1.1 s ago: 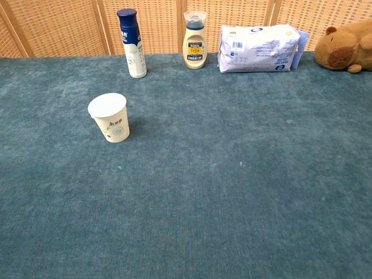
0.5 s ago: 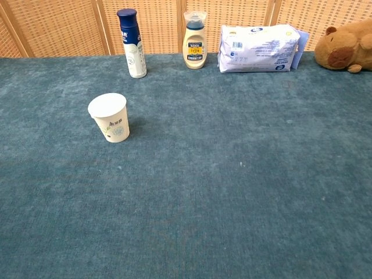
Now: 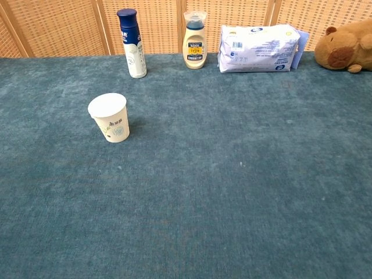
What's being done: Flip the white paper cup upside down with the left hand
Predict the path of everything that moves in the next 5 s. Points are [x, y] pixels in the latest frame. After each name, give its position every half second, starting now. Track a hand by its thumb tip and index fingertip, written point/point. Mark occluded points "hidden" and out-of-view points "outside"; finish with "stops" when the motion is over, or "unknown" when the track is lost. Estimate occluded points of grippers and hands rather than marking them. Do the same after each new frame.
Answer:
white paper cup: [112, 118] [112, 118] [112, 118] [112, 118] [111, 117] [106, 113] [104, 113] [102, 120] [99, 126] stops
left robot hand: outside [23, 118]/[64, 73] [81, 121]/[116, 83] [102, 130]/[133, 96] [108, 126]/[133, 103] [102, 121]/[119, 107] [100, 119]/[113, 102] [98, 128]/[113, 103] [87, 133]/[112, 102] [80, 129]/[113, 99] [99, 144]/[129, 117]

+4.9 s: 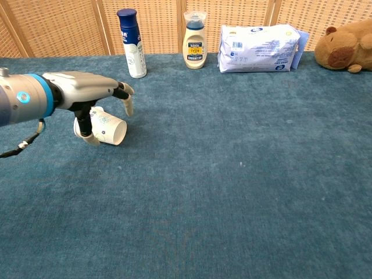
white paper cup: [99, 126] [99, 126] [94, 127] [94, 115] [91, 96] [78, 90] [96, 91] [101, 95] [96, 99] [89, 103] [90, 103]
left robot hand: [99, 144]/[130, 116] [100, 141]/[126, 120] [98, 137]/[119, 123] [98, 122]/[115, 104] [93, 94]/[102, 71] [79, 86]/[84, 62] [98, 87]/[99, 65] [102, 92]/[102, 72] [97, 96]/[99, 74] [84, 95]/[89, 62] [47, 92]/[58, 46]

